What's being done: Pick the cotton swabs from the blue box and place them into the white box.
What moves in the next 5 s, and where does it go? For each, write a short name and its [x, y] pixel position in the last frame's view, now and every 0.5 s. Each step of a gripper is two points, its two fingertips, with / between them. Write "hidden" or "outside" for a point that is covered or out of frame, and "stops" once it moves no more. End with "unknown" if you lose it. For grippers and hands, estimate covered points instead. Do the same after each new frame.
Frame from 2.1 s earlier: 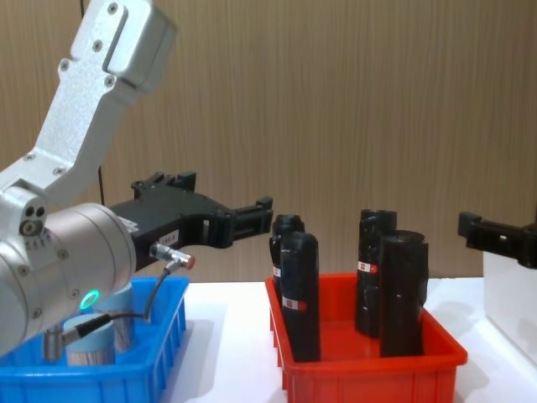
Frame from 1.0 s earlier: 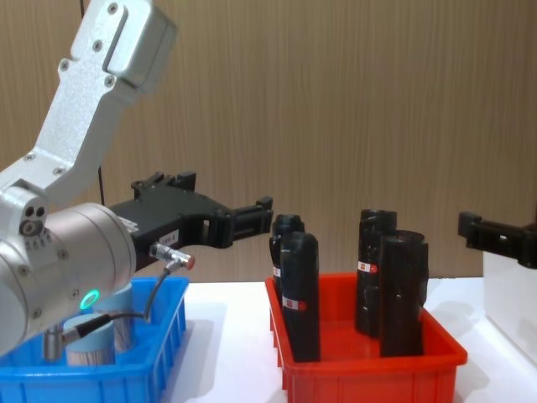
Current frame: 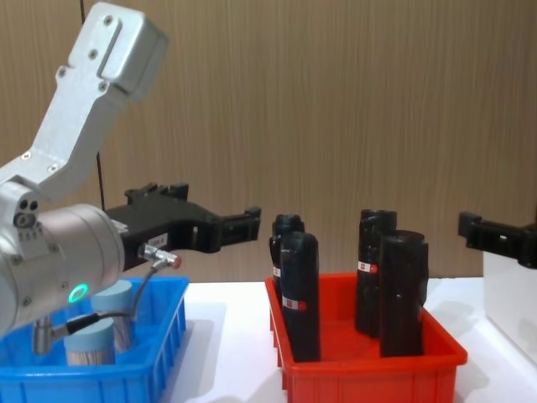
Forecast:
clear jar of sticks with blue lid: [91, 351] [91, 351] [91, 351] [91, 351] [91, 351] [91, 351] [91, 351] [91, 351] [92, 351] [94, 347] [99, 319]
left gripper: [180, 195]/[253, 222] [167, 212]/[237, 238] [154, 229]/[221, 253] [104, 251]/[175, 266] [50, 280]/[124, 288] [30, 299]/[102, 303] [37, 308]/[105, 312] [44, 321]/[111, 326] [62, 325]/[116, 329] [75, 325]/[120, 329] [79, 295]/[124, 299]

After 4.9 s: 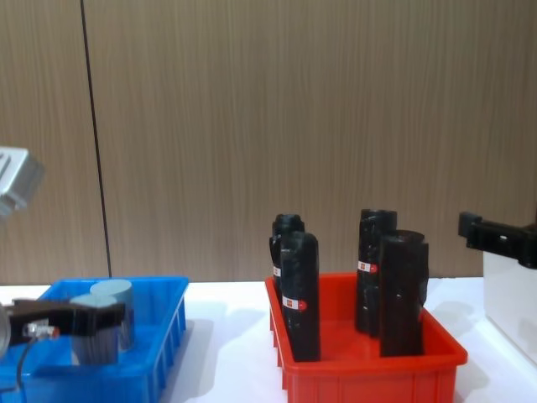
clear jar of sticks with blue lid: [95, 333] [116, 260] [166, 215] [224, 206] [267, 203] [305, 202] [314, 201] [319, 200] stops
left gripper: [75, 311]/[119, 314] [98, 232]/[142, 238] [149, 185]/[190, 190] [212, 173]/[245, 174] [259, 169]/[288, 168] [302, 166]/[327, 164] [312, 165]/[336, 162] [318, 165]/[340, 161] stops
right gripper: [466, 227]/[535, 210] [466, 227]/[535, 210] [466, 227]/[535, 210] [466, 227]/[535, 210] [466, 227]/[535, 210] [466, 227]/[535, 210] [450, 236]/[523, 218] [416, 251]/[484, 227] [375, 249]/[436, 229] [351, 243]/[405, 226] [332, 237]/[383, 222]

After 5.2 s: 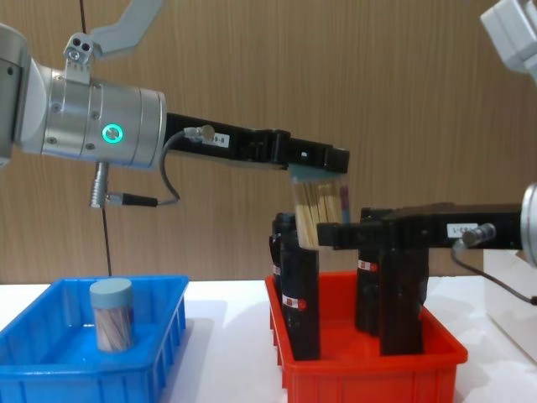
clear jar of sticks with blue lid: [321, 200] [321, 200] [321, 200] [324, 199] [333, 197] [341, 195] [399, 206] [488, 207] hidden hidden hidden
left gripper: [319, 165]/[342, 161] [319, 165]/[342, 161] [319, 165]/[342, 161] [316, 164]/[343, 161] [307, 164]/[345, 161] [299, 164]/[347, 160] stops
right gripper: [325, 235]/[375, 221] [310, 233]/[362, 218] [302, 228]/[345, 217] [303, 224]/[338, 217] [312, 222]/[347, 215] [322, 220]/[356, 214] [380, 229]/[414, 221] [468, 229]/[505, 222] outside outside outside

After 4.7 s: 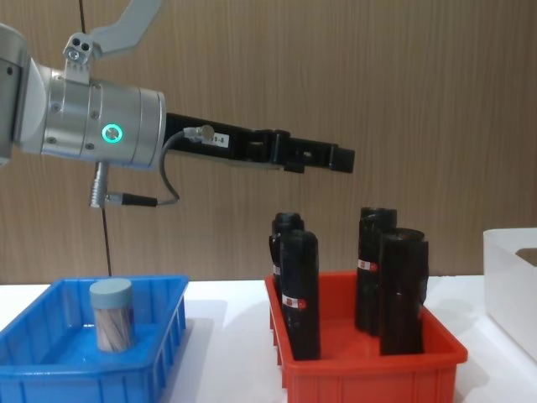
left gripper: [297, 164]/[347, 160] [297, 164]/[347, 160] [288, 172]/[341, 175] [266, 190]/[324, 203] [244, 194]/[306, 217] [219, 192]/[288, 221] [197, 185]/[272, 216] [188, 183]/[265, 214] stops
right gripper: outside outside outside outside [484, 237]/[535, 220] [473, 231]/[535, 214] [466, 228]/[535, 211] [466, 228]/[535, 211] [464, 232]/[535, 217] [449, 241]/[520, 229] [427, 252]/[493, 242]

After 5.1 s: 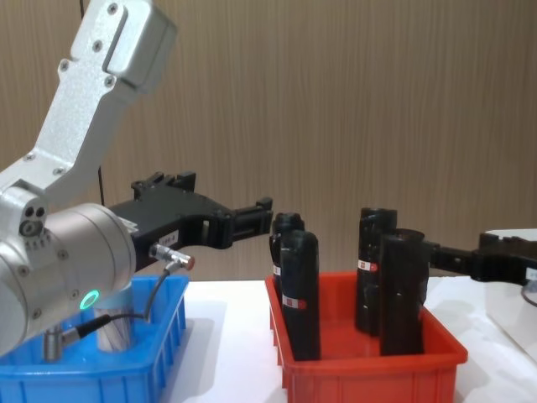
black roll of garbage bags: [403, 300] [403, 300] [403, 300] [403, 300] [401, 300] [396, 290] [416, 256] [470, 207] [524, 158] hidden hidden
right gripper: [422, 254]/[487, 244] [403, 249]/[468, 241] [386, 247]/[449, 240] [378, 247]/[432, 241] [371, 251]/[419, 244] [370, 240]/[409, 234] [392, 202]/[429, 196] [450, 150]/[478, 145] [507, 98]/[527, 94] outside outside

